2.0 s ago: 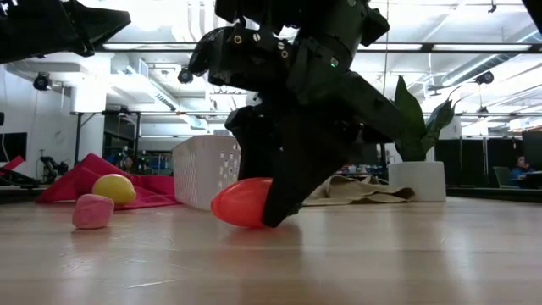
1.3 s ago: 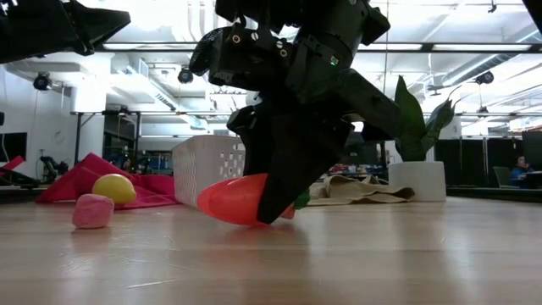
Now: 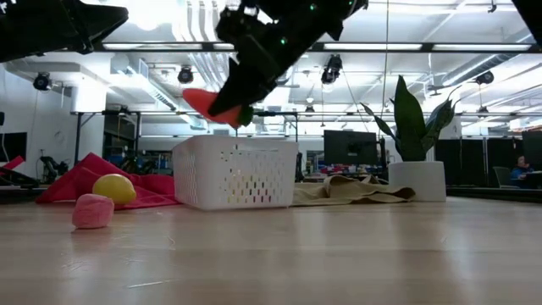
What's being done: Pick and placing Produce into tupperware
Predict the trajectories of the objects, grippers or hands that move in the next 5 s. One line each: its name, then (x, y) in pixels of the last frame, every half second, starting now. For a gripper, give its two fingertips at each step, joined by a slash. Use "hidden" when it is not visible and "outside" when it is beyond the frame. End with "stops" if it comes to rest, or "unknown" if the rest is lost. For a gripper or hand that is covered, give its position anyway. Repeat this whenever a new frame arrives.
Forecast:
orange toy carrot: (218, 108) (231, 151) (239, 176) (237, 184) stops
pink toy food piece: (93, 212) (93, 212) (93, 212) (93, 212) (93, 212) (93, 212) (93, 212) (93, 212) (123, 162) (160, 101) (231, 138)
robot's right gripper: (210, 113)/(213, 114) (230, 154)/(232, 154) (241, 160)/(241, 159) (217, 111)/(218, 122) (150, 19)/(154, 44) (78, 134)/(95, 141) (84, 208)/(99, 204) (88, 217)/(102, 212) (93, 205)/(97, 205) (161, 108)/(162, 108) (234, 133)/(234, 133)

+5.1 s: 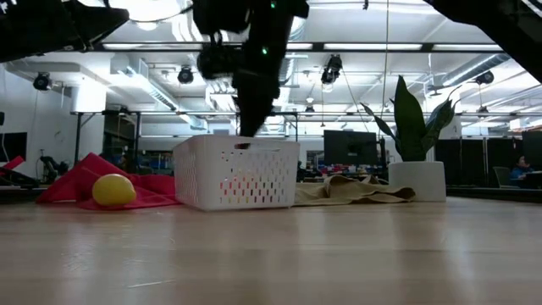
robot's left gripper: (128, 17)/(129, 16) (129, 18)/(129, 17) (129, 19)/(129, 18) (130, 22)/(131, 21) (130, 23)/(131, 22) (131, 25)/(132, 24) (130, 24)/(132, 24) (128, 19)/(130, 19) (134, 28)/(136, 28) (152, 42)/(145, 41) (153, 90)/(141, 88)
robot's right gripper: (244, 146)/(244, 145) (263, 148)/(263, 147) (195, 75)/(200, 87) outside (377, 1)/(370, 12) (425, 19)/(419, 26) (426, 48)/(425, 50) (429, 75)/(429, 75) (430, 69)/(430, 69) stops

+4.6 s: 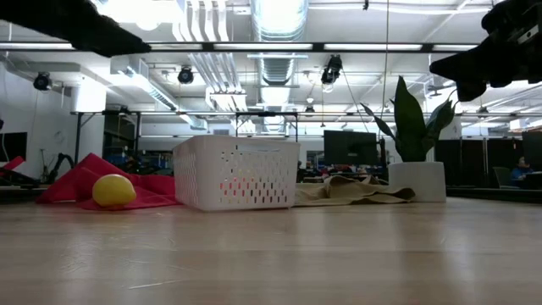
yellow toy lemon: (113, 191) (113, 191) (113, 191) (113, 191) (113, 191) (113, 191) (112, 187) (127, 150) (166, 113) (202, 134) (226, 151)
robot's left gripper: (152, 51)/(143, 49) (153, 105)/(139, 103) (137, 153)/(115, 154) (129, 186)/(105, 192) (133, 198)/(108, 206) (136, 194)/(112, 201) (132, 194)/(111, 200) (140, 159)/(121, 163) (190, 84)/(181, 85) (225, 120)/(219, 127) (234, 147)/(229, 155)

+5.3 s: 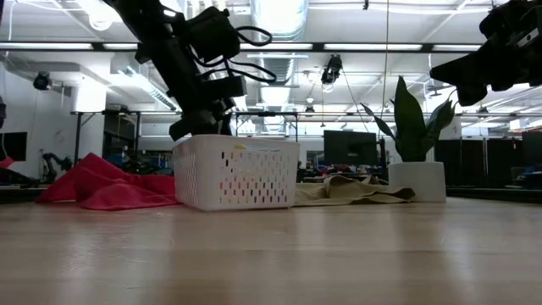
robot's left gripper: (237, 147)/(232, 155) (238, 145)/(233, 153) (242, 136)/(238, 146) (198, 73)/(188, 73) (71, 59)/(38, 31) outside outside outside outside outside outside

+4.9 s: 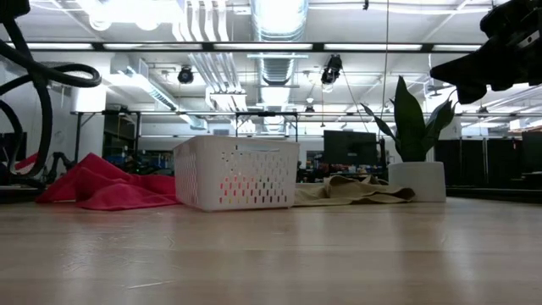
red toy strawberry: hidden hidden hidden hidden (190, 78) (217, 106) (238, 139) hidden hidden hidden hidden
robot's left gripper: outside outside outside outside (140, 83)/(139, 75) (215, 105)/(217, 104) (245, 138)/(248, 139) (243, 140)/(247, 140) (247, 137)/(253, 137) (239, 72)/(235, 51) outside
robot's right gripper: (430, 74)/(430, 74) (430, 74)/(430, 74) (430, 74)/(430, 74) (430, 74)/(430, 74) (430, 74)/(430, 74) (430, 74)/(430, 74) (430, 76)/(430, 76) (431, 79)/(431, 79) (431, 80)/(431, 80) (432, 84)/(432, 84) (431, 85)/(431, 85)

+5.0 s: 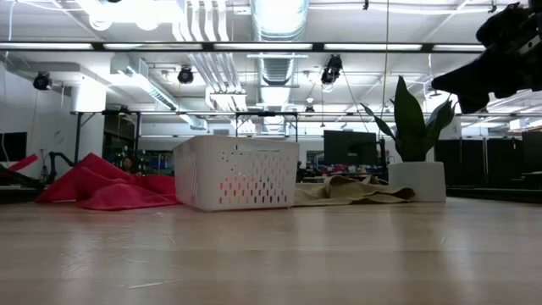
robot's left gripper: outside (161, 20)/outside (106, 76)/outside outside outside outside outside outside outside outside outside
robot's right gripper: (431, 85)/(431, 85) (434, 82)/(434, 82) (435, 83)/(435, 83) (435, 83)/(435, 83) (435, 83)/(435, 83) (434, 81)/(434, 81) (434, 77)/(434, 77) (438, 72)/(438, 72) (448, 68)/(448, 68) stops

